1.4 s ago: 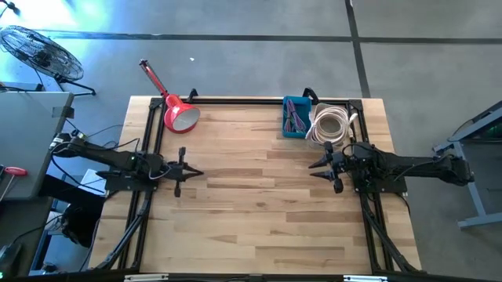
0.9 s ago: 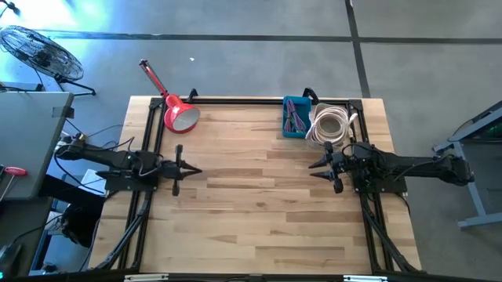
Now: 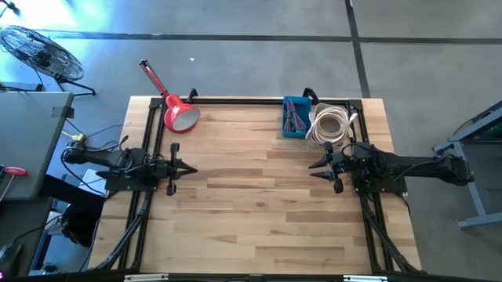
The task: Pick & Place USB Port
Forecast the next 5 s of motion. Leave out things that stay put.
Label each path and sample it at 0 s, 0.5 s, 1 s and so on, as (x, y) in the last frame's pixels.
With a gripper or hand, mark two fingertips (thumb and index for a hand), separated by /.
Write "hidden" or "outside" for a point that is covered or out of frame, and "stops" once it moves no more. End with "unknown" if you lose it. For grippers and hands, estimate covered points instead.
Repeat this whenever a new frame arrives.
robot's right gripper: (310, 175)/(308, 169) (310, 175)/(309, 169) (311, 169)/(310, 163) (313, 167)/(312, 161) (315, 166)/(314, 160) (313, 166)/(312, 160) (313, 164)/(312, 159) stops

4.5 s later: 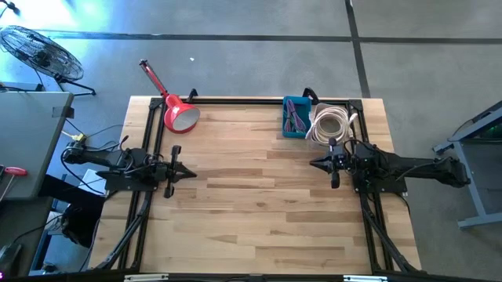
human hand: outside outside outside outside outside outside outside outside (1, 279)/(12, 271) (2, 253)/(15, 249) (1, 255)/(13, 251)

